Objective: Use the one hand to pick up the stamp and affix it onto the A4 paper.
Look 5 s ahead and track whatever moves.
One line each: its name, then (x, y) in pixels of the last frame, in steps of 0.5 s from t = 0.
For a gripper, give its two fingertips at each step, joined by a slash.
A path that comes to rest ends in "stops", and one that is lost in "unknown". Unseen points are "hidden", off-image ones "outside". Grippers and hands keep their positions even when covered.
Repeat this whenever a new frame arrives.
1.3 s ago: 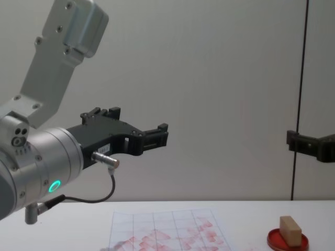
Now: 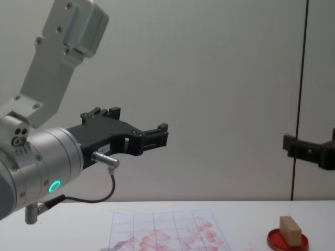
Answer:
wooden stamp: (291, 231) (291, 231) (291, 231) (291, 231) (291, 231) (291, 231) (284, 209) (258, 197) (230, 213) (228, 234) (229, 242)
robot's right gripper: (287, 137)/(334, 130) (279, 163)/(325, 158) (278, 185)/(323, 181) (273, 209)/(314, 203) (278, 220)/(301, 217) (286, 223)/(296, 222) (283, 201)/(293, 200) (252, 183)/(262, 182) (226, 207)/(236, 205) (223, 226)/(233, 224) (225, 235)/(235, 233)

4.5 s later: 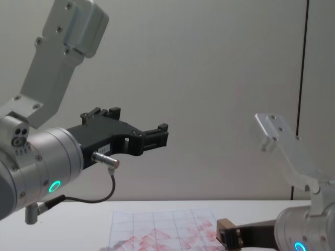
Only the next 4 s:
wooden stamp: (228, 234) (229, 242) (228, 245) (225, 244) (228, 220) (252, 177) (288, 187) (301, 210) (296, 227)
gridded A4 paper: (168, 239) (168, 240) (165, 240) (161, 239) stops
robot's right gripper: (223, 226)/(233, 224) (225, 235)/(235, 233) (226, 244)/(235, 242) outside/(231, 248) (219, 224)/(228, 221) (246, 166)/(256, 164) (286, 179)/(296, 178) (298, 204)/(309, 203) (292, 215)/(302, 214)

